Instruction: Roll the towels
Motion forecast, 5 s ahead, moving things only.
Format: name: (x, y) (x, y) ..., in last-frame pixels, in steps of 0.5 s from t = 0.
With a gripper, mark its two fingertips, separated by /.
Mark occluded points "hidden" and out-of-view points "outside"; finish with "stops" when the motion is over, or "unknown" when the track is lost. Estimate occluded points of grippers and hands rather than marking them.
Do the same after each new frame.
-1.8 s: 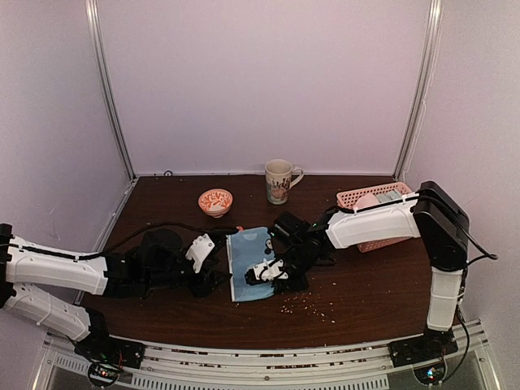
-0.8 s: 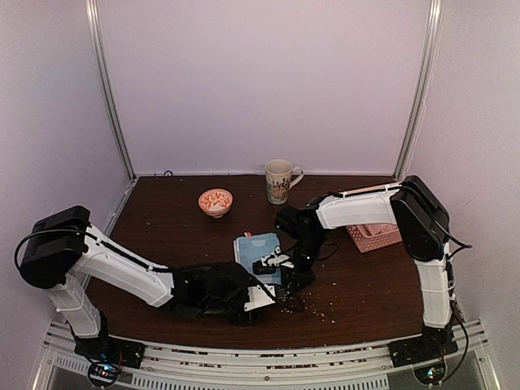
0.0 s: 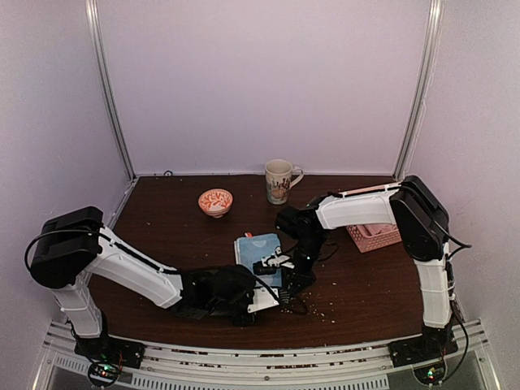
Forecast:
blue patterned towel: (260, 268) (261, 270) (263, 271) (264, 273) (265, 275) (267, 274) (268, 274) (270, 273) (271, 272) (272, 271) (273, 268)
robot's left gripper: (266, 301)/(267, 306) (270, 298)/(270, 299) (269, 298)/(269, 299) (263, 300)/(263, 301) (262, 303)/(263, 304) (249, 295)/(253, 307) (267, 301)/(268, 313) (265, 301)/(266, 312) (272, 302)/(272, 304) (273, 299)/(273, 300) (274, 295)/(275, 295)
robot's right gripper: (286, 299)/(285, 296) (289, 305)/(285, 295) (284, 301)/(284, 299) (283, 302)/(283, 301) (283, 305)/(283, 304) (286, 303)/(286, 303) (287, 303)/(287, 303) (287, 303)/(287, 303) (291, 294)/(293, 293) (312, 221)/(312, 217) (323, 257)/(317, 246)

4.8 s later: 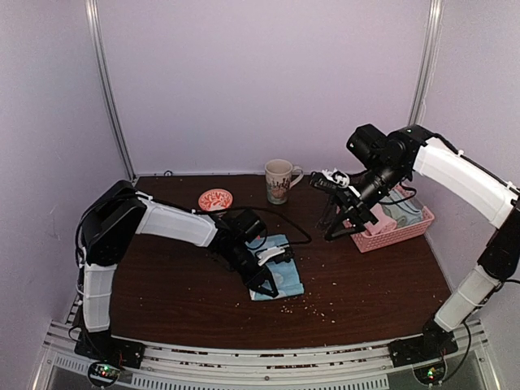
robot's left gripper: (276, 296)/(276, 296) (272, 297)/(273, 297) (272, 297)/(273, 297) (265, 294)/(267, 294) (232, 264)/(237, 268) (262, 278)/(266, 291) (270, 293)/(271, 300) (273, 303)/(273, 304) (272, 296)/(272, 297) stops
robot's right gripper: (326, 238)/(320, 227) (301, 296)/(298, 283) (284, 297)/(281, 284) (281, 296)/(281, 294) (285, 298)/(284, 296) (286, 295)/(286, 294) (286, 295)/(286, 295) (286, 271)/(287, 266) (307, 210)/(303, 198) (304, 302)/(300, 286) (289, 300)/(285, 284)

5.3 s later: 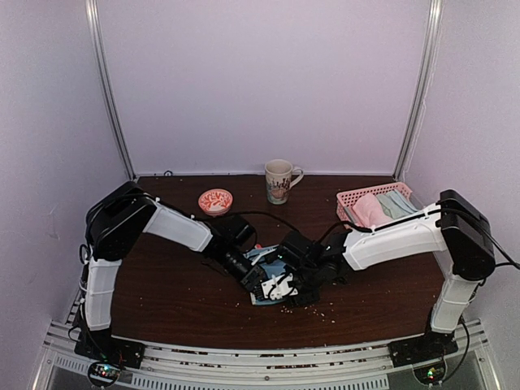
robot's left gripper: (273, 298)/(274, 299) (254, 288)/(259, 293) (253, 275)/(259, 288) (272, 290)/(274, 303) (277, 300)/(277, 305) (276, 302)/(276, 305) (274, 302)/(275, 306) (274, 295)/(275, 298) (280, 293)/(281, 294) stops
robot's right gripper: (287, 301)/(284, 290) (283, 302)/(282, 298) (283, 299)/(283, 297) (289, 302)/(288, 301) (292, 304)/(291, 302) (294, 281)/(293, 276) (284, 272)/(286, 269) (278, 204)/(279, 199) (305, 255)/(298, 240) (298, 300)/(292, 285) (293, 301)/(288, 287)

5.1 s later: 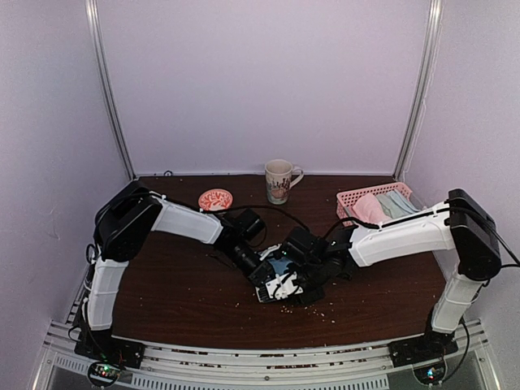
blue patterned towel: (279, 277) (278, 276) (277, 274) (275, 272) (277, 274) (279, 276) (282, 278) (283, 280) (286, 285) (288, 283) (290, 279)
robot's left gripper: (279, 294)/(280, 294) (278, 294)/(279, 295) (270, 287)/(273, 289) (238, 258)/(244, 262) (259, 262)/(265, 275) (273, 279)/(276, 297) (276, 290)/(276, 295) (276, 292)/(276, 297) (279, 299)/(280, 303) (284, 295)/(285, 298) (287, 291)/(288, 292)
robot's right gripper: (293, 301)/(288, 286) (292, 299)/(287, 284) (284, 288)/(282, 283) (284, 292)/(283, 287) (285, 290)/(285, 288) (287, 293)/(287, 292) (288, 293)/(288, 290) (292, 261)/(294, 258) (287, 269)/(289, 266) (275, 219)/(279, 213) (302, 178)/(302, 166)

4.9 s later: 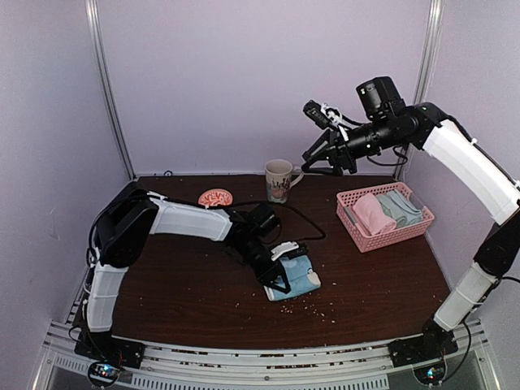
robot's left gripper: (287, 291)/(288, 292) (286, 292)/(287, 293) (286, 292)/(287, 293) (265, 285)/(270, 289) (258, 269)/(265, 286) (279, 276)/(282, 295) (280, 282)/(280, 290) (279, 283)/(279, 290) (278, 288)/(279, 295) (280, 292)/(281, 298) (286, 287)/(288, 291)
robot's right gripper: (302, 170)/(304, 159) (306, 286)/(302, 269) (302, 296)/(298, 279) (297, 291)/(295, 284) (295, 284)/(294, 280) (297, 284)/(295, 281) (298, 284)/(296, 279) (294, 267)/(295, 263) (291, 270)/(292, 267) (289, 267)/(290, 263) (303, 173)/(306, 163)

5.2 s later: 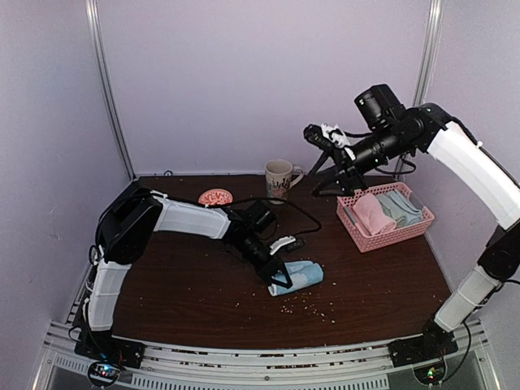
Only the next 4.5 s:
blue patterned towel: (295, 278) (294, 279) (292, 280) (291, 278) (290, 277) (289, 278) (289, 279) (290, 278) (289, 274) (286, 271)
robot's left gripper: (288, 285)/(290, 287) (287, 286)/(289, 287) (286, 285)/(289, 286) (255, 260)/(260, 264) (275, 268)/(279, 286) (278, 274)/(280, 293) (277, 278)/(278, 290) (277, 280)/(279, 290) (277, 275)/(280, 283) (275, 273)/(278, 279)
robot's right gripper: (312, 196)/(309, 178) (310, 290)/(305, 272) (300, 289)/(297, 275) (295, 286)/(292, 278) (294, 282)/(292, 277) (293, 288)/(292, 283) (295, 289)/(292, 281) (300, 246)/(298, 233) (318, 183)/(317, 163) (307, 259)/(301, 244)

